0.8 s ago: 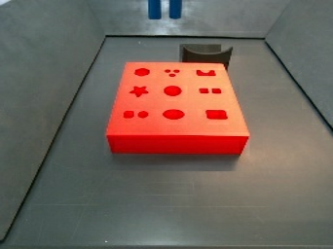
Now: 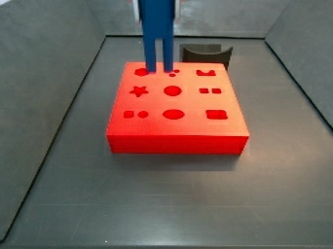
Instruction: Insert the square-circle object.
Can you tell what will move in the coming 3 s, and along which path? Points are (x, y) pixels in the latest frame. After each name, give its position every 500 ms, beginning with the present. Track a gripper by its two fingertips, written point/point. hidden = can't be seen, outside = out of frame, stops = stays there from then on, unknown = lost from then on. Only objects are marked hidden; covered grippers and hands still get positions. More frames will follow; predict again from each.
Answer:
blue square-circle peg: (158, 30) (140, 63) (137, 82) (132, 87) (133, 96) (133, 104) (132, 109)
gripper: (172, 15)/(143, 16) (153, 53)/(127, 54) (148, 74)/(124, 75) (143, 79)/(118, 79) (144, 89)/(121, 90) (144, 97)/(121, 97) (142, 102)/(120, 102)

